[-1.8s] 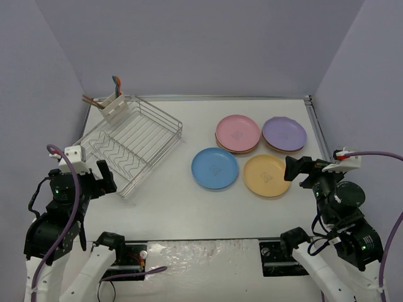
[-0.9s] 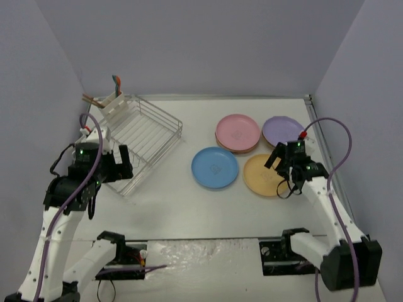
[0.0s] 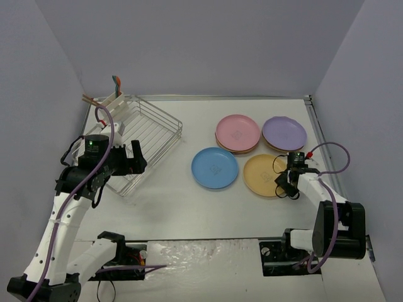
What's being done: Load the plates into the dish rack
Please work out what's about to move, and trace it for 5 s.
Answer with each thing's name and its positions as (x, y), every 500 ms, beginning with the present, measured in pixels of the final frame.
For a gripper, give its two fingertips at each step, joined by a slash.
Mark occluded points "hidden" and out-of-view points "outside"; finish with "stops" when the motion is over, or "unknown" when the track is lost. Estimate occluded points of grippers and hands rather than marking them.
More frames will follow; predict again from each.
yellow plate: (267, 176) (267, 172) (263, 155) (240, 151) (237, 146) (223, 142) (171, 127) (119, 111) (103, 115) (99, 120) (102, 123)
robot's left gripper: (121, 164)/(145, 163) (123, 164)/(148, 163) (150, 154)/(170, 151) (199, 150)/(218, 149) (210, 151)/(225, 151) (215, 150)/(218, 150) (166, 135)/(169, 136) (94, 111)/(98, 112) (75, 116)/(78, 117) (79, 118)/(82, 119) (86, 122)/(89, 124)
robot's right gripper: (280, 186)/(286, 192) (285, 182)/(286, 183) (284, 164)/(285, 165) (263, 156)/(265, 157) (258, 149)/(260, 150) (254, 150)/(258, 152) (246, 141)/(264, 145) (238, 146)/(256, 146) (234, 153)/(252, 153) (234, 156)/(252, 155) (234, 159)/(252, 158)

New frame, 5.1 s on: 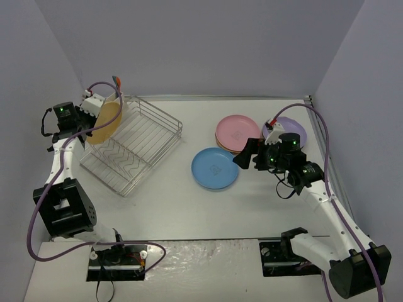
yellow plate: (103, 123) (101, 121) (100, 124) (100, 133) (97, 137) stops
blue plate: (215, 168) (215, 168) (215, 168) (215, 168) (215, 168) (215, 168) (212, 167) (212, 170) (211, 170) (209, 166) (204, 161)
robot's left gripper: (86, 122)/(89, 124) (82, 119)/(85, 120) (83, 126)/(86, 128) (77, 133)/(88, 137) (61, 127)/(87, 131) (80, 129)/(108, 124) (128, 158)/(150, 154) (154, 163)/(176, 163) (163, 165)/(185, 164) (171, 162)/(191, 160) (179, 161)/(192, 159)
robot's right gripper: (234, 159)/(252, 159) (234, 160)/(252, 159) (234, 161)/(252, 161) (234, 163)/(252, 162) (236, 163)/(255, 167) (230, 170)/(247, 174) (233, 171)/(236, 172) (233, 172)/(236, 173) (233, 171)/(234, 171) (230, 162)/(231, 162) (230, 161)/(231, 162)

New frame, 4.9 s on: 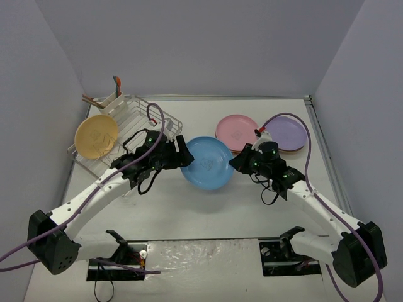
blue plate: (207, 163) (193, 152) (178, 142) (137, 131) (107, 128) (104, 134) (104, 138) (102, 140) stops
robot's left gripper: (178, 160)/(192, 158) (187, 159)/(189, 158) (179, 149)/(181, 149) (108, 119)/(111, 119) (81, 115)/(84, 117) (86, 117)/(88, 118) (95, 127)/(97, 129) (85, 117)/(98, 127) (78, 119)/(108, 125) (103, 159)/(129, 157) (112, 165)/(137, 162)
robot's right gripper: (230, 162)/(231, 162) (230, 161)/(231, 161) (222, 156)/(240, 157) (227, 151)/(247, 150) (227, 154)/(246, 152) (229, 154)/(248, 152) (230, 155)/(249, 153) (232, 151)/(251, 151) (264, 136)/(283, 148) (301, 137)/(312, 149) (299, 143)/(306, 150)

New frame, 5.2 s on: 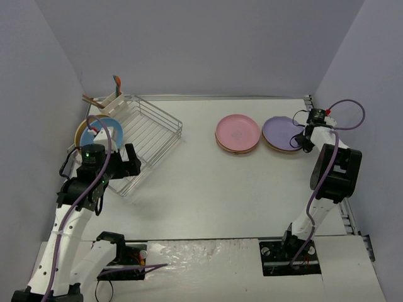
purple plate: (285, 133) (285, 131) (285, 132) (286, 132) (287, 133) (288, 116) (230, 126) (220, 133) (216, 134) (165, 123) (139, 128)
robot's left gripper: (114, 165)/(139, 162) (116, 165)/(140, 162) (118, 166)/(142, 162) (118, 166)/(142, 162) (120, 166)/(143, 162) (135, 157)/(155, 150) (177, 134)/(196, 129) (193, 137)/(206, 133) (196, 135)/(198, 135) (141, 123)/(144, 124) (102, 119)/(105, 121)
robot's right gripper: (301, 144)/(305, 148) (303, 144)/(304, 145) (302, 144)/(304, 146) (303, 146)/(305, 148) (305, 145)/(306, 146) (306, 127)/(307, 128) (253, 130)/(254, 130) (244, 134)/(245, 134) (238, 134)/(248, 136) (234, 134)/(252, 136) (231, 139)/(249, 139)

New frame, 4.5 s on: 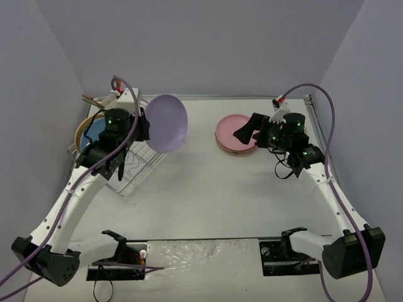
purple plate: (165, 123) (138, 128) (110, 132) (110, 136) (109, 143) stops
pink plate: (238, 133) (238, 133) (238, 133) (238, 133) (238, 133) (238, 133) (238, 133) (238, 133) (238, 133) (240, 131) (237, 123)
robot's left gripper: (146, 124)/(149, 124) (104, 118)/(106, 120) (93, 122)/(95, 124) (95, 122)/(97, 124) (96, 125)/(104, 132) (83, 117)/(104, 127) (77, 137)/(107, 134) (96, 160)/(123, 155) (102, 160)/(127, 154) (106, 160)/(131, 154) (125, 152)/(145, 143)
robot's right gripper: (234, 134)/(252, 136) (231, 139)/(249, 139) (229, 144)/(247, 144) (229, 145)/(247, 145) (229, 146)/(247, 145) (238, 136)/(259, 141) (251, 140)/(267, 146) (254, 140)/(263, 143) (258, 141)/(260, 141) (262, 137)/(263, 138) (263, 125)/(265, 126)

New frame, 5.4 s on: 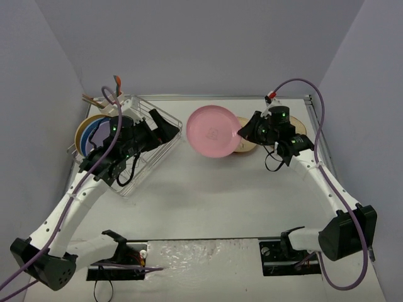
pink plate: (213, 131) (210, 132) (205, 134) (157, 135) (117, 137) (112, 139) (114, 146) stops
robot's left gripper: (158, 138)/(177, 129) (185, 137)/(200, 131) (188, 133)/(191, 132) (137, 130)/(141, 130) (102, 125)/(105, 127) (100, 125)/(102, 127) (109, 132)/(111, 135) (102, 128)/(111, 137) (77, 119)/(104, 130) (84, 147)/(114, 143) (103, 161)/(128, 155)
robot's right gripper: (239, 132)/(240, 132) (234, 133)/(235, 133) (232, 132)/(236, 133) (227, 131)/(245, 133) (229, 136)/(248, 137) (229, 141)/(247, 142) (229, 142)/(247, 142) (230, 144)/(248, 144) (240, 139)/(260, 145) (251, 143)/(266, 150) (252, 141)/(260, 145)

